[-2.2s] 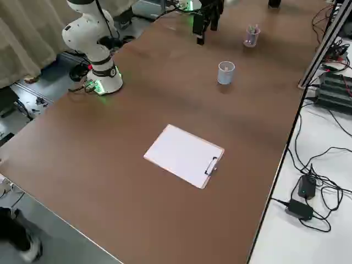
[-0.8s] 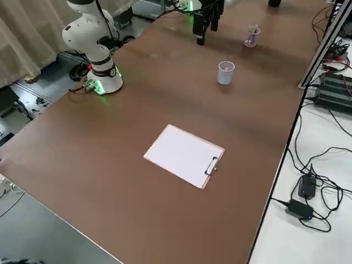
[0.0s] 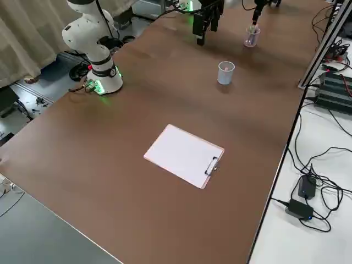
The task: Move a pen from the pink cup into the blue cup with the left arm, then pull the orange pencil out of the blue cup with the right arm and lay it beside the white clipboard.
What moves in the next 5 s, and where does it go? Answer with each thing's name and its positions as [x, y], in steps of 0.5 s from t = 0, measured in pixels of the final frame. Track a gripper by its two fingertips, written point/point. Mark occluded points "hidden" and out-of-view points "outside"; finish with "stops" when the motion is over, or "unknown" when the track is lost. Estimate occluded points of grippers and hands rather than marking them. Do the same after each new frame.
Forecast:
blue pen: [251, 35] [251, 35] [251, 35] [251, 35] [251, 35] [251, 35] [251, 35] [255, 21] [252, 17] [245, 21] [238, 24]
robot's left gripper: [254, 23]/[258, 15] [253, 31]/[256, 24] [251, 33]/[254, 27] [252, 32]/[255, 28] [253, 32]/[254, 28] [252, 32]/[254, 28] [253, 30]/[254, 28] [258, 16]/[259, 14] outside outside [237, 9]/[237, 8]

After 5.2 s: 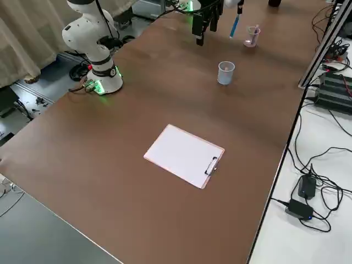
blue pen: [235, 26] [235, 39] [234, 51] [230, 57] [225, 75] [225, 75] [225, 75] [225, 75] [225, 75] hidden hidden
robot's left gripper: [239, 13]/[239, 13] [236, 30]/[236, 30] [237, 38]/[237, 38] [234, 43]/[234, 42] [233, 42]/[233, 40] [235, 21]/[237, 14] outside outside outside outside outside
robot's right gripper: [200, 44]/[212, 31] [200, 44]/[212, 31] [200, 44]/[212, 31] [200, 44]/[212, 31] [200, 44]/[212, 31] [199, 44]/[212, 31] [202, 43]/[213, 28] [226, 61]/[234, 43] [223, 69]/[230, 54] [223, 72]/[229, 59] [223, 75]/[228, 65]

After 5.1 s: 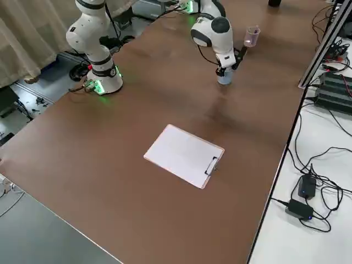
orange pencil: hidden hidden hidden hidden hidden hidden hidden hidden [224, 59] [221, 56] [206, 70]
robot's right gripper: [223, 75]/[228, 66] [221, 74]/[226, 65] [220, 74]/[224, 66] [222, 73]/[225, 66] [222, 72]/[225, 67] [224, 71]/[226, 66] [224, 70]/[226, 67] [224, 68]/[225, 65] [227, 56]/[228, 54] [227, 49]/[228, 47] [206, 62]/[207, 60]

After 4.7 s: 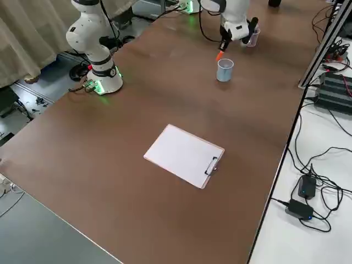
orange pencil: [220, 55] [197, 79] [191, 99] [196, 109] [201, 114] [206, 120] stops
robot's right gripper: [223, 51]/[224, 48] [198, 73]/[200, 71] [196, 101]/[197, 99] [208, 112]/[209, 109] [217, 120]/[218, 118] [218, 124]/[219, 122] [217, 126]/[219, 123] [217, 128]/[220, 123] [226, 124]/[232, 110] [223, 89]/[231, 73] [212, 59]/[224, 46]

